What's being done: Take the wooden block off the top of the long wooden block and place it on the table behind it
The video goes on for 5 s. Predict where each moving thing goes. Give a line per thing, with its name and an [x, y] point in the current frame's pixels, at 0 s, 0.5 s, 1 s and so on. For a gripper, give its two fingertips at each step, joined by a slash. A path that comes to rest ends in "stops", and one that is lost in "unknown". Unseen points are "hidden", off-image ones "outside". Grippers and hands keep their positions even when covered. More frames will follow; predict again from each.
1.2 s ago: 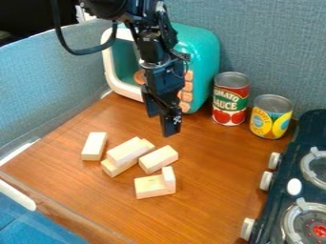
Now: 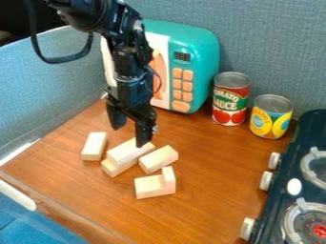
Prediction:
short wooden block: [127, 151] [127, 151] [127, 151] [127, 151] [128, 152] [124, 140] [120, 125] [125, 123] [130, 127] [130, 131] [131, 133]
black robot gripper: [117, 128]/[142, 146] [117, 129]/[141, 145] [120, 137]/[144, 152] [122, 143]/[142, 157] [124, 147]/[140, 160] [120, 135]/[136, 146] [115, 121]/[133, 130] [118, 120]/[138, 127] [122, 125]/[142, 130] [122, 130]/[142, 135] [121, 133]/[144, 137]

